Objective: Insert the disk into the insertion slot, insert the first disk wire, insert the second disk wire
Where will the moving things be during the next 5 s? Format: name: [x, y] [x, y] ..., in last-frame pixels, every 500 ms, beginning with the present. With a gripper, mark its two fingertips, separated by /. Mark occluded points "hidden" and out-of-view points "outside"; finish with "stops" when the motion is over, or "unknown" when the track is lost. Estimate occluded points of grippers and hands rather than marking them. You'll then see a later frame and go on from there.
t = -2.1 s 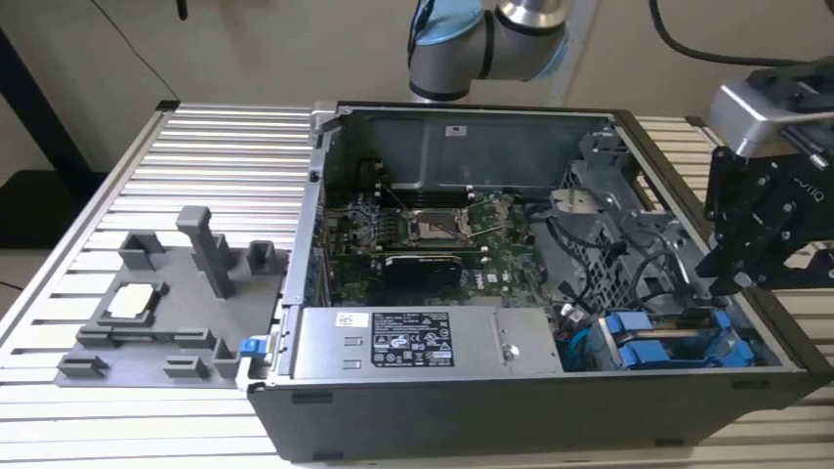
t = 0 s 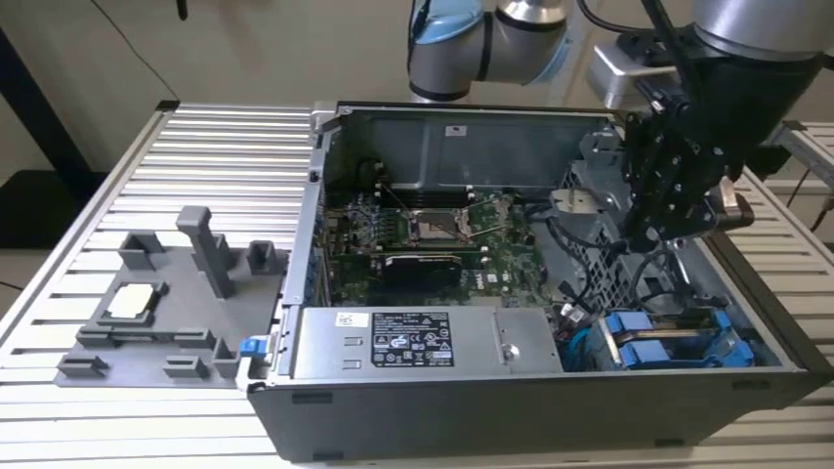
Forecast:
black disk cable: [579, 241] [579, 241] [579, 241] [579, 241] [580, 240] [581, 240] [581, 240] [586, 243] [593, 248] [602, 253] [607, 256]
gripper: [632, 233]/[641, 247] [624, 237]/[633, 252] [613, 238]/[622, 252] [610, 239]/[619, 252] [610, 239]/[619, 252] [612, 242]/[616, 248] [612, 243]/[616, 248] [616, 248]/[619, 253] [624, 259]/[628, 265] [634, 271]/[637, 277] [640, 276]/[644, 282]

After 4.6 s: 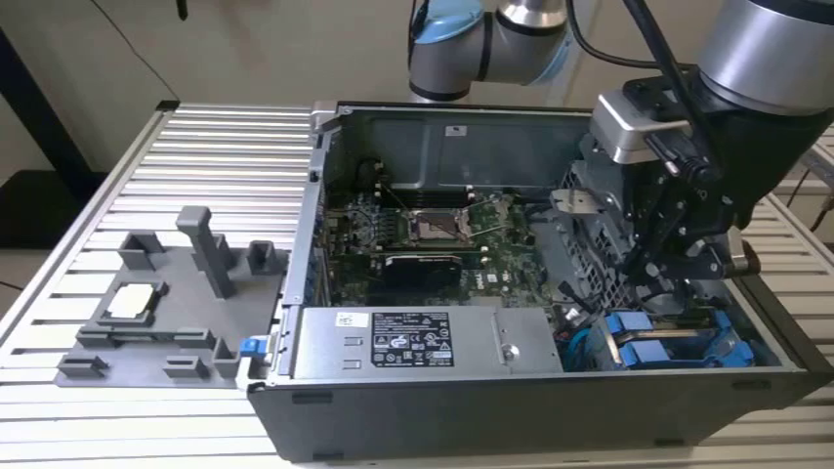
black disk cable: [603, 254] [608, 256] [612, 258] [619, 262] [623, 263] [624, 263] [625, 263] [628, 264] stops
gripper: [635, 273]/[639, 278] [642, 277]/[645, 283] [649, 280]/[653, 286] [658, 284]/[662, 290] [668, 290]/[672, 296] [669, 288]/[673, 295] [671, 290]/[675, 296] [674, 298]/[678, 305] stops

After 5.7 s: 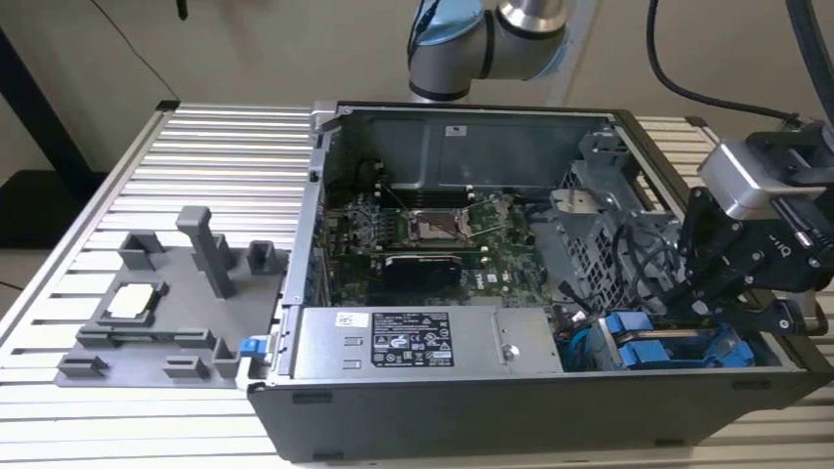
gripper: [677, 303]/[680, 310] [678, 306]/[681, 313] [677, 305]/[681, 312] [676, 305]/[680, 312] [675, 308]/[678, 314] [674, 309]/[677, 315] [673, 309]/[677, 317] [675, 300]/[683, 315] [686, 287]/[694, 302] [694, 277]/[703, 292] [694, 277]/[703, 292]

